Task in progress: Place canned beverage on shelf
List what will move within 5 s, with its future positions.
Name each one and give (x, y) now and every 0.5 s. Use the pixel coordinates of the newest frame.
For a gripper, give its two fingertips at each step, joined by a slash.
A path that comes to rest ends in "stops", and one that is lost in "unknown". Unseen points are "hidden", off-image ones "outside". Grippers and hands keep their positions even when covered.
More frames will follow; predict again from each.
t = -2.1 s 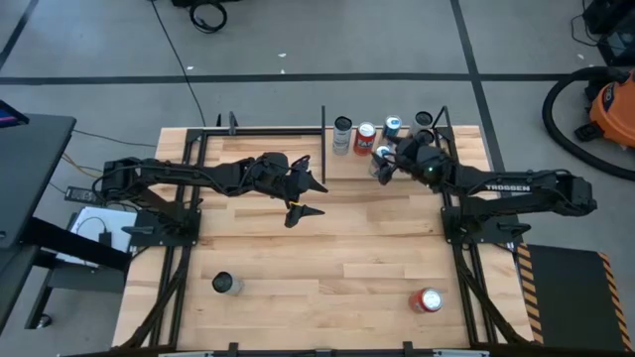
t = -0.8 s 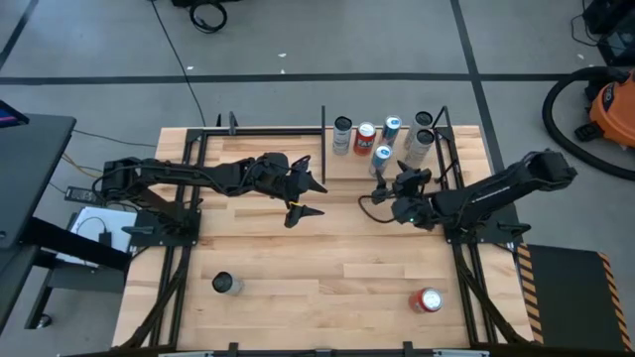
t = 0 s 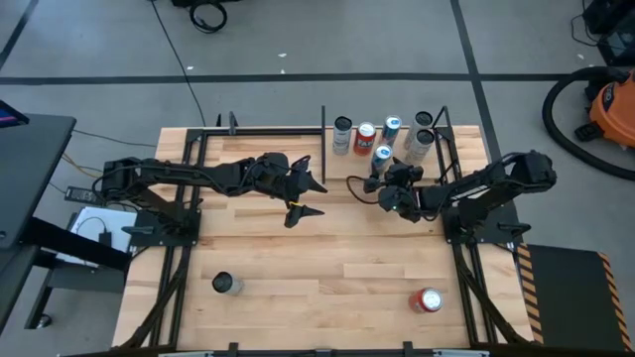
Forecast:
slim blue and silver can: (380, 162) (383, 159) (387, 157) (389, 154) stops
robot's right gripper: (372, 162)/(392, 157) (377, 159)/(393, 156) (383, 156)/(397, 154) (386, 154)/(400, 152) (385, 154)/(399, 153) (380, 161)/(397, 157) (382, 159)/(399, 156) (384, 158)/(401, 155) (386, 157)/(404, 153) (371, 167)/(385, 160) (372, 165)/(378, 162)

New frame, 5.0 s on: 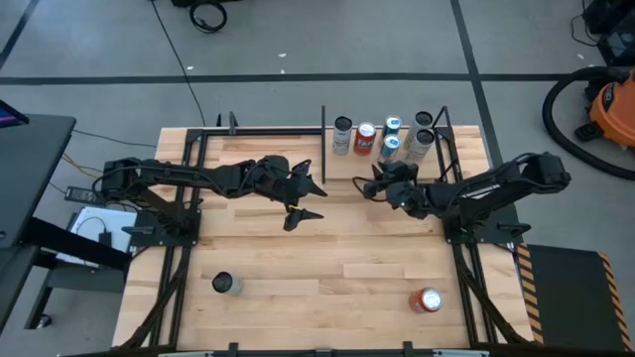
robot's right gripper: (372, 165)/(378, 162) (376, 156)/(377, 156) (379, 154)/(379, 154) (384, 153)/(385, 153) (387, 155)/(387, 155) (375, 156)/(375, 156) (391, 148)/(392, 148) (395, 156)/(395, 155) (390, 168)/(392, 165) (386, 187)/(390, 174) (387, 192)/(390, 179)

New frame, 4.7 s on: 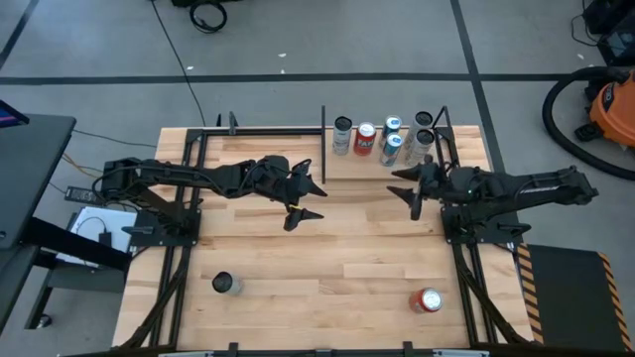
robot's right gripper: (387, 187)/(391, 174) (387, 192)/(390, 178) (384, 191)/(387, 178) (378, 200)/(380, 188) (387, 234)/(380, 216) (393, 257)/(382, 240) (388, 255)/(379, 237) (395, 265)/(384, 251) (424, 293)/(401, 278) (422, 298)/(404, 279) (431, 301)/(416, 279)

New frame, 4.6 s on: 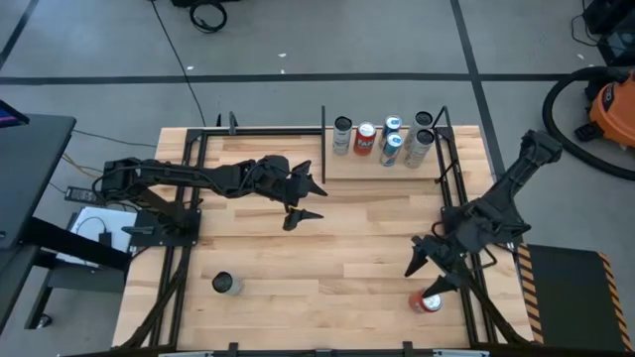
red soda can: (426, 300) (426, 300) (426, 300) (426, 301) (425, 303) (424, 308) (423, 311) (422, 314) stops
robot's right gripper: (422, 297)/(406, 277) (432, 300)/(418, 278) (442, 303)/(429, 280) (442, 310)/(430, 286) (436, 313)/(427, 288) (434, 316)/(425, 292) (435, 322)/(424, 297) (434, 323)/(423, 298) (433, 325)/(422, 302) (433, 329)/(421, 306) (428, 327)/(416, 304)

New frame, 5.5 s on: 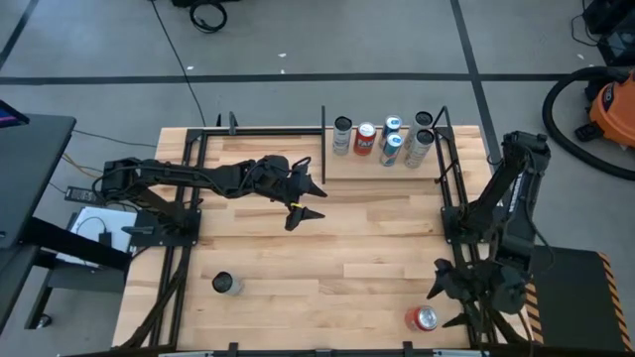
red soda can: (421, 318) (421, 318) (421, 318) (418, 316) (415, 313) (412, 310) (399, 281) (374, 226) (364, 180) (363, 162) (365, 160)
robot's right gripper: (445, 328)/(429, 300) (440, 321)/(427, 294) (434, 333)/(422, 306) (431, 334)/(421, 307) (417, 325)/(410, 298) (417, 324)/(410, 300) (403, 298)/(395, 275) (378, 245)/(372, 224) (364, 181)/(360, 160) (365, 170)/(361, 153) (365, 168)/(362, 152)

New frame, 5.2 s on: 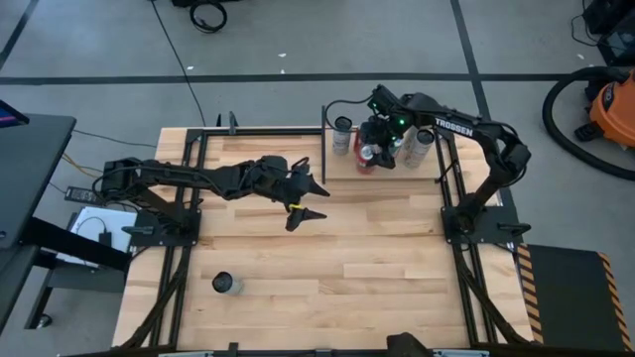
robot's right gripper: (366, 166)/(363, 150) (365, 166)/(363, 148) (365, 167)/(363, 148) (366, 161)/(364, 142) (366, 154)/(371, 137) (358, 152)/(373, 140) (362, 150)/(379, 139) (363, 153)/(381, 142) (363, 153)/(380, 140) (363, 157)/(375, 146) (368, 159)/(376, 146)

